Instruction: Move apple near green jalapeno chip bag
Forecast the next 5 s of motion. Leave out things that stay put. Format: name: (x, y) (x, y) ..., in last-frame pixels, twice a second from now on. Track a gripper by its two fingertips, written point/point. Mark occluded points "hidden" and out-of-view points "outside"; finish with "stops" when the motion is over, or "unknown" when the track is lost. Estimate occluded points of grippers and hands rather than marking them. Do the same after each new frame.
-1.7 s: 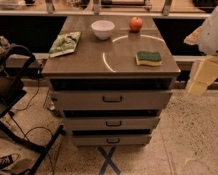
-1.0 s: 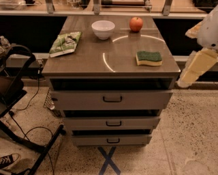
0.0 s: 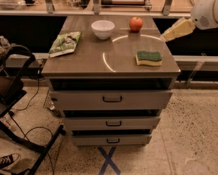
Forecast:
robot gripper: (162, 39)/(172, 28) (161, 35)/(169, 26) (155, 29)/(163, 22) (144, 26)/(153, 20) (137, 27)/(145, 21) (132, 30)/(140, 22) (128, 30)/(135, 22) (124, 29)/(132, 21) (123, 26)/(131, 20) (122, 25)/(131, 19) (121, 27)/(130, 20)

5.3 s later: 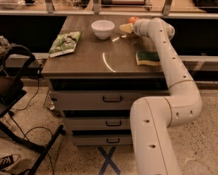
red apple: (134, 24) (130, 24) (128, 24) (128, 20) (129, 6) (134, 7) (139, 23) (140, 36) (138, 34) (134, 33) (127, 34)
robot gripper: (121, 28)/(130, 20) (122, 28)/(129, 21) (122, 28)/(128, 21) (121, 24)/(128, 16) (123, 11)/(129, 3) (128, 12)/(133, 5) (133, 27)/(138, 18) (134, 44)/(138, 33) (133, 43)/(136, 32) (129, 42)/(132, 31) (122, 44)/(124, 32)

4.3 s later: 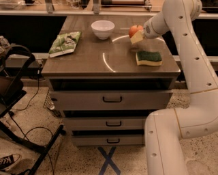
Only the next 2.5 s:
red apple: (137, 33) (129, 34) (122, 35) (111, 38) (102, 44) (99, 47)
robot gripper: (131, 42)/(134, 31) (124, 43)/(127, 32) (117, 45)/(120, 33) (107, 49)/(109, 37) (99, 53)/(101, 42) (96, 56)/(98, 45)

